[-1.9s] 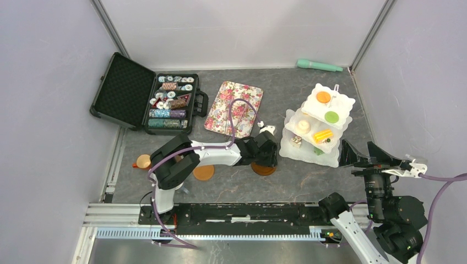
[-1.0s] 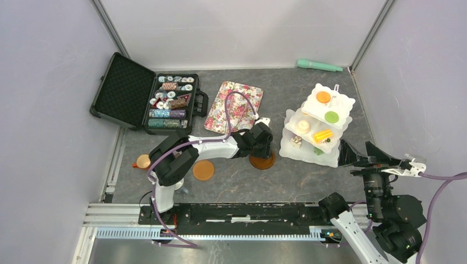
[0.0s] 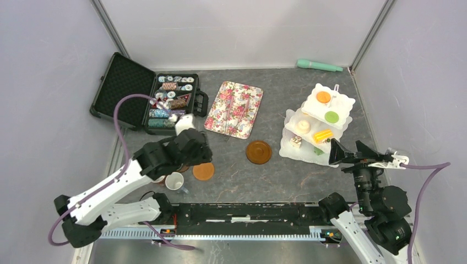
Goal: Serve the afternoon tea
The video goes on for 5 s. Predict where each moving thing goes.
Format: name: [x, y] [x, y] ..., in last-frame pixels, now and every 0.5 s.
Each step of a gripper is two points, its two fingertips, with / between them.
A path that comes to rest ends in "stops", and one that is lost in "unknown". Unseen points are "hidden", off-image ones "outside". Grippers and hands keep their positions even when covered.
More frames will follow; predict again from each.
grey-blue mug: [175, 182] [175, 182] [175, 181] [183, 176] [225, 156] [253, 150] [260, 148] stops
robot's left gripper: [194, 155]/[212, 152] [170, 174]/[184, 167] [175, 177]/[181, 173] [185, 169]/[185, 169] [233, 153]/[233, 154] [264, 149]/[265, 149] [268, 148]/[268, 148] [268, 148]/[269, 148] [268, 147]/[270, 148] [263, 142]/[270, 145] [231, 141]/[245, 146]

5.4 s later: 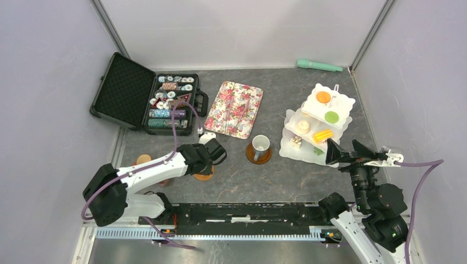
orange coaster: [204, 171] [224, 179] [244, 187] [262, 185] [277, 182] [277, 178] stops
pink mug: [159, 174] hidden hidden hidden [159, 174] [159, 174] [159, 174] [159, 174] [159, 174] [161, 174] [190, 158]
robot's left gripper: [202, 168]/[206, 169] [213, 170]/[215, 170] [250, 184]/[252, 185] [279, 183]/[281, 185] [283, 173]/[286, 174] [268, 156]/[282, 164] [181, 144]/[202, 140] [150, 166]/[166, 149] [159, 176]/[165, 160] [163, 169]/[164, 166] [168, 152]/[169, 151]

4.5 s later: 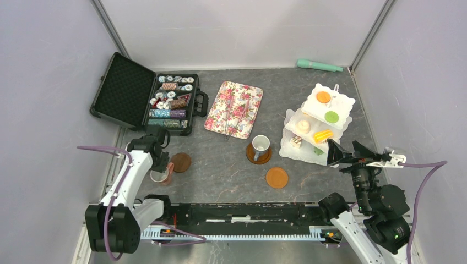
dark wooden coaster: [180, 162] [180, 162] [180, 162] [180, 162] hidden hidden hidden hidden [180, 162] [182, 161] [199, 158]
pink mug: [161, 174] [192, 157] [222, 149] hidden hidden hidden [277, 171] stops
robot's left gripper: [163, 169]/[164, 167] [169, 150]/[170, 149] [242, 155]/[244, 156] [275, 176]/[276, 178] [279, 180]/[279, 182] [278, 177]/[279, 183] [276, 158]/[279, 169] [186, 132]/[198, 130] [176, 156]/[177, 155] [186, 156]/[186, 156] [205, 157]/[205, 157]
robot's right gripper: [330, 137]/[352, 139] [330, 137]/[352, 139] [333, 137]/[355, 139] [339, 136]/[362, 139] [342, 137]/[365, 140] [342, 137]/[365, 140] [341, 136]/[364, 140] [336, 137]/[358, 140] [334, 137]/[356, 140] stops

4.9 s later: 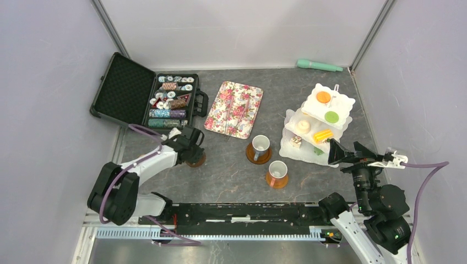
dark wooden coaster: [195, 158] [227, 162] [232, 157] stops
small orange cup: hidden hidden hidden hidden [144, 162] [146, 163] [146, 164] [147, 164] [165, 154] [189, 144] [223, 148]
robot's left gripper: [202, 156]/[202, 156] [233, 156]/[233, 156] [235, 151]/[235, 150] [197, 136]/[212, 126] [140, 159]/[151, 141] [144, 168]/[153, 150] [149, 162]/[151, 156] [151, 157]/[151, 156] [165, 151]/[166, 150] [195, 139]/[196, 139] [233, 149]/[234, 149]

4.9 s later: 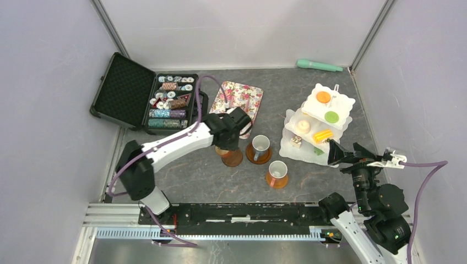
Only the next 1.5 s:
small orange cup: [223, 148] [227, 151] [231, 153] [231, 154]
robot's left gripper: [230, 148]/[231, 148] [237, 151]/[238, 152] [237, 153]/[238, 153] [232, 141]/[246, 144]
robot's right gripper: [332, 138]/[353, 141] [335, 138]/[357, 142] [335, 138]/[357, 142] [356, 141]/[380, 143]

